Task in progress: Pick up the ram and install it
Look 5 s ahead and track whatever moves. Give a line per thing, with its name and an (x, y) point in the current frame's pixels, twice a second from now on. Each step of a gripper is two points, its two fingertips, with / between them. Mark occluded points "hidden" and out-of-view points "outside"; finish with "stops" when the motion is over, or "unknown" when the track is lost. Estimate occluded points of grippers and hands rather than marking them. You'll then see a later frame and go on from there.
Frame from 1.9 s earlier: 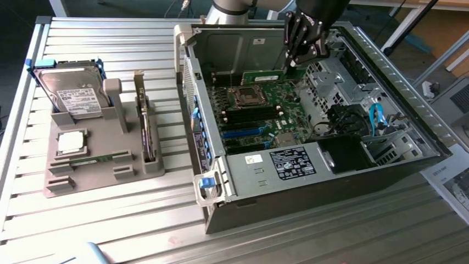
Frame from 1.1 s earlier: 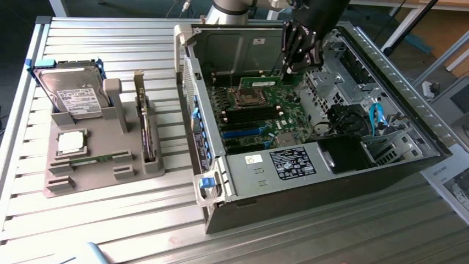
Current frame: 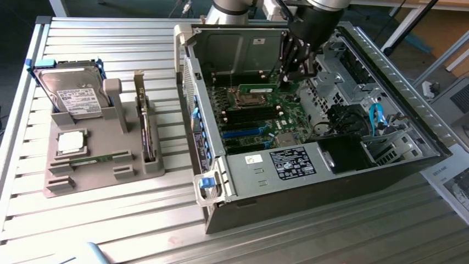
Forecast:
green RAM stick: (260, 89) (259, 92) (259, 93) (259, 94) (259, 95) (259, 96) (258, 96) (258, 96) (257, 97) stops
black robot gripper: (278, 85)/(280, 87) (278, 87)/(279, 90) (277, 89)/(278, 91) (277, 89)/(278, 92) (276, 91)/(278, 93) (276, 92)/(278, 94) (276, 91)/(277, 93) (275, 91)/(277, 94) (275, 92)/(276, 95) (274, 94)/(275, 97) (273, 96)/(275, 98)

